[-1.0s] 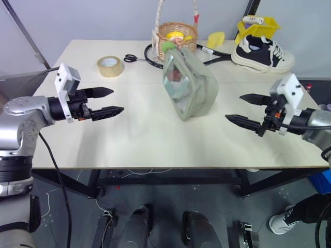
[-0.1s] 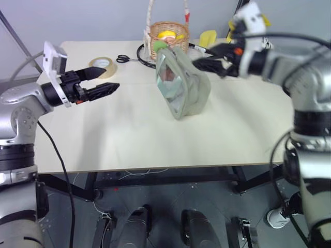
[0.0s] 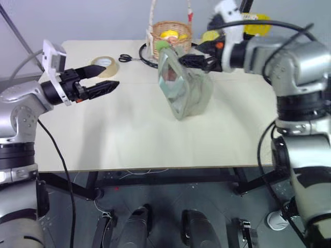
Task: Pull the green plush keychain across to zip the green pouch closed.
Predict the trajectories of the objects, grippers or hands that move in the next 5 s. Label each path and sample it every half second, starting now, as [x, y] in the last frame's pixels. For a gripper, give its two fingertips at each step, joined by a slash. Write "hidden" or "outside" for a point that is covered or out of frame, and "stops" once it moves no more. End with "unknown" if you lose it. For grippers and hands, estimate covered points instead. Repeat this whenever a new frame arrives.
green zip pouch: [185, 83] [184, 82] [174, 94] [172, 110] [175, 111] [179, 112] stops
green plush keychain: [162, 46] [161, 45] [127, 73] [127, 96] [130, 98] [134, 99] [134, 96] [134, 94] [167, 86] [173, 91] [175, 92]
left gripper: [107, 68]/[119, 83] [107, 72]/[121, 87] [109, 72]/[123, 87] [114, 73]/[127, 88] [116, 72]/[128, 88] [119, 73]/[130, 88] [126, 82]/[133, 92] [134, 91]/[137, 96] [168, 89]/[169, 92] [145, 76]/[153, 99] [146, 104]/[147, 106]
right gripper: [194, 48]/[178, 59] [178, 68]/[174, 76] [188, 75]/[183, 85] [187, 98]/[183, 107] [191, 95]/[191, 111] [204, 87]/[204, 112] [209, 92]/[208, 109] [214, 97]/[211, 107] stops

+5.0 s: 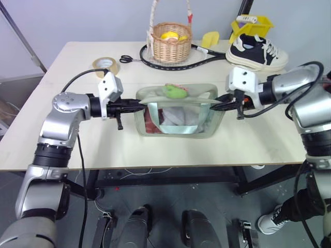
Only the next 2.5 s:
green zip pouch: [179, 111] [182, 110] [183, 111] [190, 113] [187, 114] [184, 115]
green plush keychain: [175, 92] [177, 92] [183, 83] [257, 91] [244, 109] [232, 127]
left gripper: [146, 104]/[147, 106] [148, 103]/[149, 106] [149, 104]/[150, 106] [153, 108]/[154, 111] [149, 106]/[152, 111] [146, 105]/[150, 112]
right gripper: [214, 100]/[209, 108] [187, 72]/[183, 100] [185, 79]/[182, 85] [257, 91]/[258, 95] [252, 89]/[245, 99] [246, 87]/[233, 102]

